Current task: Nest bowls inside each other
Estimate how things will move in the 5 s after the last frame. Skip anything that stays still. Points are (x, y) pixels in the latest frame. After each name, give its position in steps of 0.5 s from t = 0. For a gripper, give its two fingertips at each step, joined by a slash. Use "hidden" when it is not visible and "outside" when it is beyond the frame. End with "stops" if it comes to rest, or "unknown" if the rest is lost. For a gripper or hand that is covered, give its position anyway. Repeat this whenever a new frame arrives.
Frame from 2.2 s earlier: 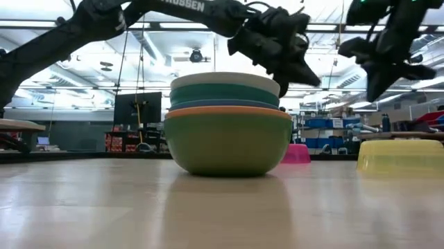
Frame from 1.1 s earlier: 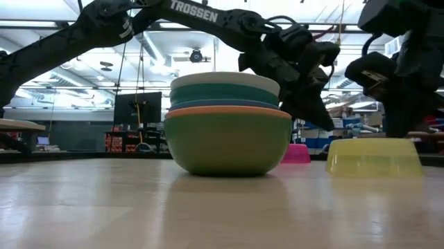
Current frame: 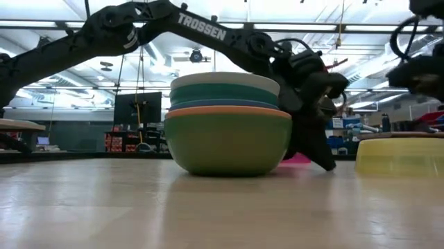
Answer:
pink translucent bowl: (287, 154) (287, 154) (287, 154) (287, 154) (287, 154) (288, 154) (295, 154) (306, 154) (317, 155) (317, 155) (313, 155)
yellow translucent bowl: (405, 156) (405, 156) (377, 154) stops
robot's left gripper: (331, 167)/(331, 166) (356, 162)/(356, 161) (371, 138)/(372, 138) (342, 126)/(342, 126) (282, 123)/(282, 123) (275, 141)/(275, 141) (279, 153)/(280, 153) (289, 148)/(289, 148) (290, 123)/(291, 123) (274, 141)/(275, 140) (279, 146)/(281, 144)
robot's right gripper: outside outside (404, 164)/(404, 164) (407, 146)/(407, 146) (346, 138)/(346, 138) (323, 139)/(323, 139) (313, 120)/(313, 120) (318, 117)/(318, 117) (322, 113)/(322, 113) (348, 126)/(348, 126) (350, 156)/(350, 156)

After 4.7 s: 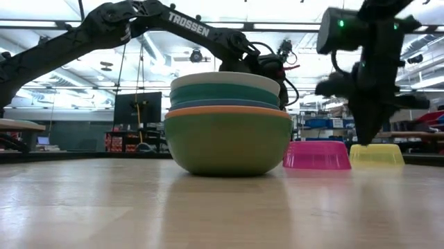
pink translucent bowl: (317, 155) (311, 155) (311, 156) (313, 155) (314, 141) (300, 114) (270, 78) (243, 61) (227, 60) (225, 73) (219, 67)
robot's left gripper: (271, 147)/(272, 146) (280, 148)/(281, 147) (266, 164)/(267, 162) (273, 161)/(274, 159) (279, 149)/(280, 147) (277, 124)/(278, 122) (246, 84)/(247, 82) (202, 69)/(202, 67) (188, 57)/(188, 56) (187, 75)/(187, 75) (191, 44)/(192, 45)
robot's right gripper: (362, 144)/(362, 144) (343, 162)/(343, 162) (338, 167)/(338, 167) (339, 167)/(339, 167) (334, 157)/(334, 157) (323, 126)/(323, 126) (294, 79)/(294, 79) (257, 64)/(257, 64) (252, 52)/(252, 52) (260, 64)/(260, 64) (239, 39)/(239, 39)

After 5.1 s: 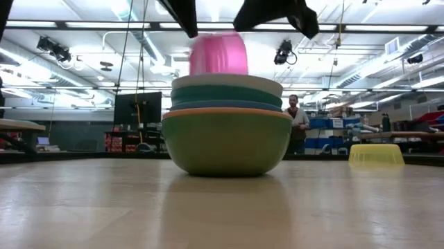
yellow translucent bowl: (377, 154) (377, 154) (377, 154) (375, 154) (365, 154) (355, 154) (342, 154) (331, 154) (331, 154) (287, 154) (269, 154)
robot's left gripper: (192, 37)/(194, 37) (206, 50)/(207, 51) (259, 69)/(261, 69) (243, 82)/(244, 82) (227, 64)/(228, 63) (213, 51)/(213, 50) (197, 60)/(198, 59) (216, 101)/(217, 100) (240, 104)/(241, 102) (225, 123)/(226, 121) (233, 120)/(233, 118)
robot's right gripper: (236, 28)/(236, 28) (267, 55)/(267, 55) (343, 95)/(343, 95) (370, 126)/(370, 126) (374, 132)/(374, 132) (373, 151)/(373, 151) (330, 145)/(330, 145) (341, 105)/(341, 105) (367, 149)/(367, 149) (306, 149)/(306, 149) (313, 150)/(313, 150)

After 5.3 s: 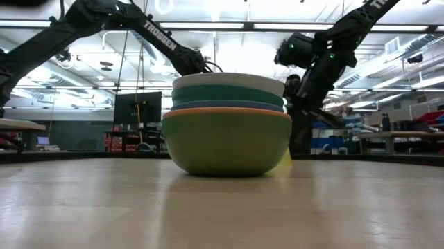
yellow translucent bowl: (265, 154) (265, 154) (261, 153) hidden hidden (228, 75) (236, 57) hidden hidden hidden hidden
robot's left gripper: (229, 139)/(230, 137) (231, 149)/(232, 148) (235, 157)/(236, 156) (230, 159)/(232, 158) (221, 129)/(221, 128) (223, 77)/(223, 76) (226, 18)/(226, 14) (204, 10)/(205, 9) (155, 48)/(156, 49) (95, 16)/(95, 15) (84, 23)/(84, 21)
robot's right gripper: (286, 141)/(286, 141) (304, 150)/(304, 150) (296, 169)/(296, 169) (274, 161)/(274, 161) (260, 141)/(260, 141) (251, 103)/(251, 103) (250, 63)/(250, 63) (286, 44)/(286, 44) (329, 72)/(329, 72) (333, 17)/(333, 17) (385, 31)/(385, 31)

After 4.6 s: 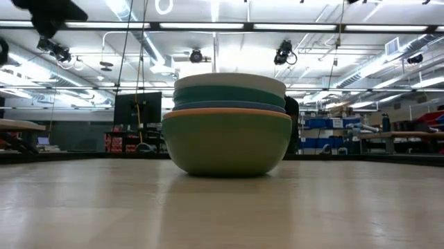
robot's left gripper: (88, 17)/(87, 15) (86, 26)/(85, 24) (94, 44)/(94, 43) (107, 50)/(107, 49) (129, 51)/(129, 50) (141, 65)/(141, 65) (137, 88)/(137, 88) (139, 60)/(139, 59) (119, 60)/(119, 59) (119, 73)/(119, 73) (119, 81)/(119, 81)
robot's right gripper: (345, 1)/(345, 1) (385, 46)/(385, 46) (383, 78)/(383, 78) (373, 70)/(373, 70) (339, 32)/(339, 32) (311, 76)/(311, 76) (318, 101)/(318, 101) (321, 67)/(321, 67) (342, 47)/(342, 47) (338, 79)/(338, 79) (338, 80)/(338, 80)

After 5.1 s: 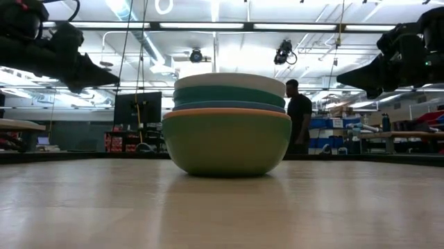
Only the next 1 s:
robot's left gripper: (119, 81)/(119, 81) (119, 79)/(120, 79) (120, 72)/(120, 71)

